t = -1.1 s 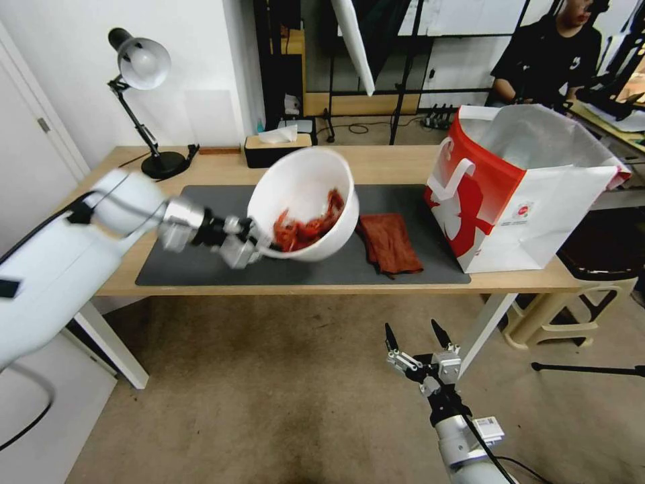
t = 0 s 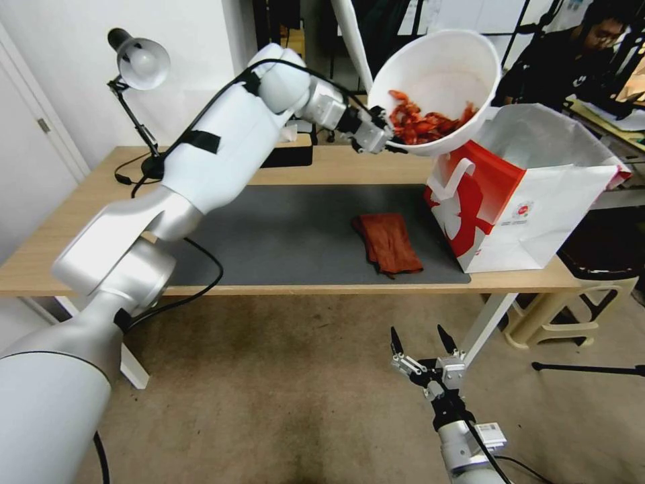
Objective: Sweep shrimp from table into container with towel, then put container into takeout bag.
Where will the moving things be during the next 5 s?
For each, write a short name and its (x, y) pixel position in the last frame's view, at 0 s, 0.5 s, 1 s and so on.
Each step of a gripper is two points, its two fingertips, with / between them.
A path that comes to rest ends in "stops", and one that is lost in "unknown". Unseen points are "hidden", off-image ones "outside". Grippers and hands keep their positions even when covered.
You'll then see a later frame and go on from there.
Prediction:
white container with shrimp: (434, 93) (503, 70) (524, 83) (526, 97) (534, 115) (506, 198) stops
robot's left gripper: (405, 150)/(405, 150) (469, 135)/(469, 135) (477, 145)/(477, 145) (477, 155)/(477, 155) (484, 153)/(476, 160) (509, 123)/(476, 159) (520, 76)/(517, 135) (441, 79)/(479, 110) (368, 132)/(413, 147) (297, 192)/(341, 202) (228, 262)/(273, 269)
robot's right gripper: (438, 327)/(394, 329) (443, 329)/(398, 330) (448, 329)/(403, 331) (449, 327)/(404, 328) (450, 327)/(406, 328) (448, 328)/(404, 329) (446, 327)/(401, 328) (447, 328)/(402, 329) (449, 327)/(403, 329) (452, 325)/(406, 326) (455, 319)/(408, 320)

